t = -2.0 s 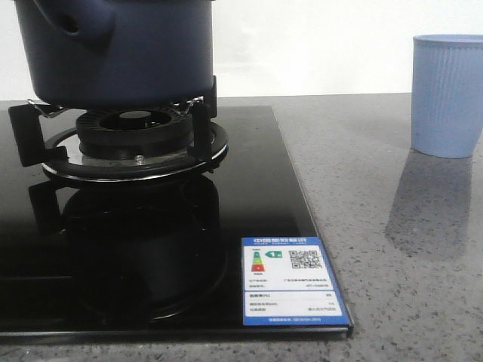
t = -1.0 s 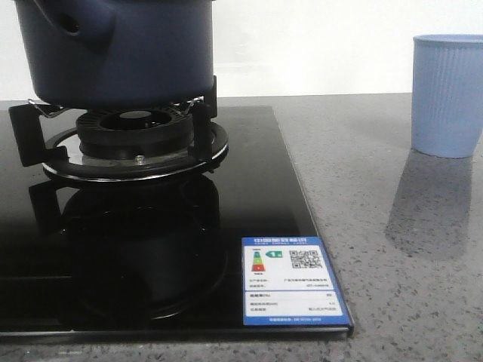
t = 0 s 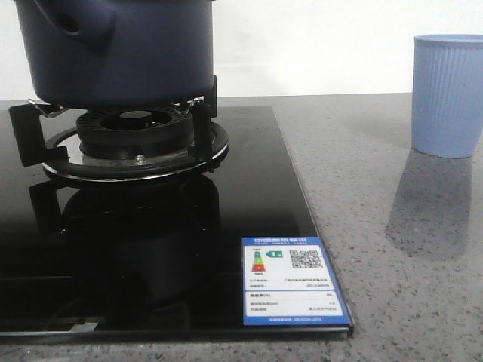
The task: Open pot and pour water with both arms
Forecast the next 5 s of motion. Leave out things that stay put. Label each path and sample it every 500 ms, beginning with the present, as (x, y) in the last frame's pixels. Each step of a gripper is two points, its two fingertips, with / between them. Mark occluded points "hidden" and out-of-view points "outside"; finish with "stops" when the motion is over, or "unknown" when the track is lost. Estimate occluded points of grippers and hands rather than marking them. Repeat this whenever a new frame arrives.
light blue ribbed cup: (448, 96) (448, 96) (448, 96) (448, 96) (445, 94) (444, 93) (455, 92) (456, 92) (453, 92) (443, 73) (427, 45)
right gripper: outside outside (461, 101)/(481, 98) (430, 109)/(478, 103) (409, 110)/(472, 105) (406, 110)/(469, 105) (415, 112)/(475, 106) (415, 112)/(475, 106) (414, 113)/(472, 107) (403, 97)/(463, 91) (388, 73)/(450, 66)

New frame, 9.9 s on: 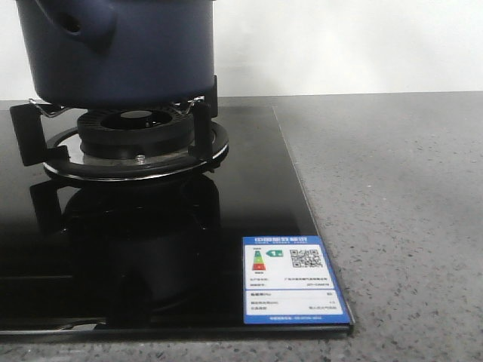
light blue ribbed cup: hidden (454, 2) (454, 54) (440, 93) stops
right gripper: outside (420, 2)/(472, 0) (418, 79)/(469, 75) (403, 122)/(455, 114) (404, 123)/(456, 114) (413, 126)/(462, 116) (429, 129)/(470, 119) (446, 133)/(479, 122) outside outside outside

